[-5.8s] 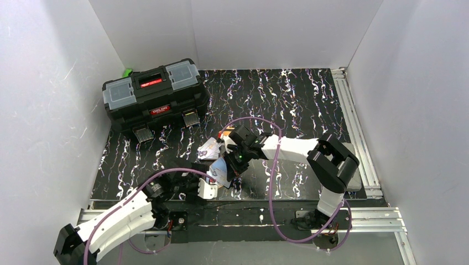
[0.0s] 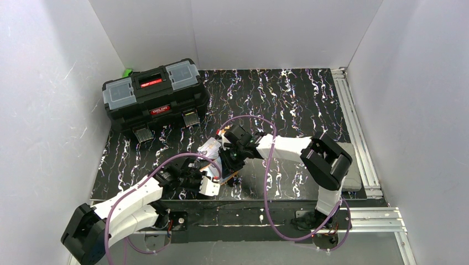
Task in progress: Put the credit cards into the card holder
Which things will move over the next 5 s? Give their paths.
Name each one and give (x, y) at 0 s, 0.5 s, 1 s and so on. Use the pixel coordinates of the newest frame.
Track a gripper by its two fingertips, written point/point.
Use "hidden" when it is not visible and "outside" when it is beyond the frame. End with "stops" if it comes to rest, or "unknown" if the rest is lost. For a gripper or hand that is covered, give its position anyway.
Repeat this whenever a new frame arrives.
robot's left gripper: (210, 185)/(210, 185) (209, 186)/(209, 186) (209, 186)/(209, 186) (210, 186)/(210, 186) (210, 187)/(210, 187) (210, 187)/(210, 187) (208, 187)/(208, 187) (200, 184)/(200, 184) (199, 181)/(199, 181) (198, 175)/(198, 175) (198, 175)/(198, 175)

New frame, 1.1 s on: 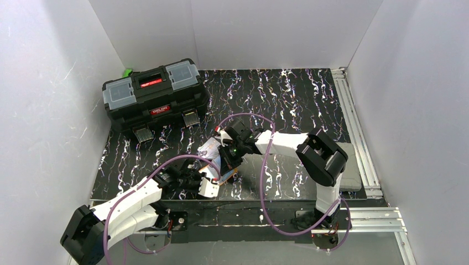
robot's left gripper: (209, 186)/(209, 186) (210, 187)/(210, 187) (210, 187)/(210, 187) (210, 187)/(210, 187) (207, 186)/(207, 186) (199, 185)/(199, 185) (199, 178)/(199, 178) (198, 175)/(198, 175) (198, 174)/(198, 174) (205, 167)/(205, 167) (207, 171)/(207, 171)

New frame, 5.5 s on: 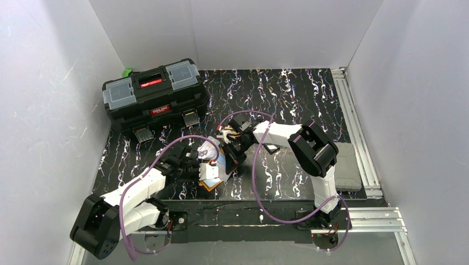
robot's right gripper: (227, 172)/(227, 172) (228, 171)/(228, 171) (228, 170)/(228, 170) (226, 170)/(226, 170) (225, 168)/(225, 168) (222, 164)/(222, 164) (221, 168)/(221, 168) (222, 171)/(222, 171) (221, 174)/(221, 174) (222, 178)/(222, 178) (223, 182)/(227, 181)

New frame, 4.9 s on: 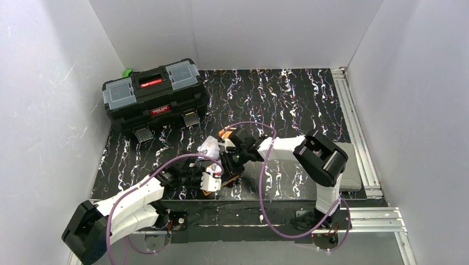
robot's right gripper: (221, 182)/(224, 181) (229, 179)/(233, 178) (234, 164)/(238, 163) (223, 166)/(228, 165) (218, 164)/(224, 163) (217, 165)/(223, 164) (214, 168)/(220, 166) (213, 169)/(219, 167) (214, 165)/(220, 163) (213, 162)/(220, 159) (212, 162)/(218, 158)

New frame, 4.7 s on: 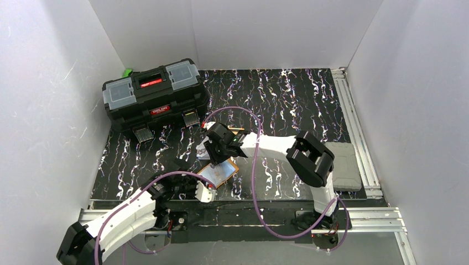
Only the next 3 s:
robot's right gripper: (212, 162)/(218, 158) (210, 162)/(215, 158) (212, 164)/(216, 161) (210, 165)/(215, 161) (220, 157)/(226, 154) (220, 167)/(226, 164) (219, 167)/(225, 165)

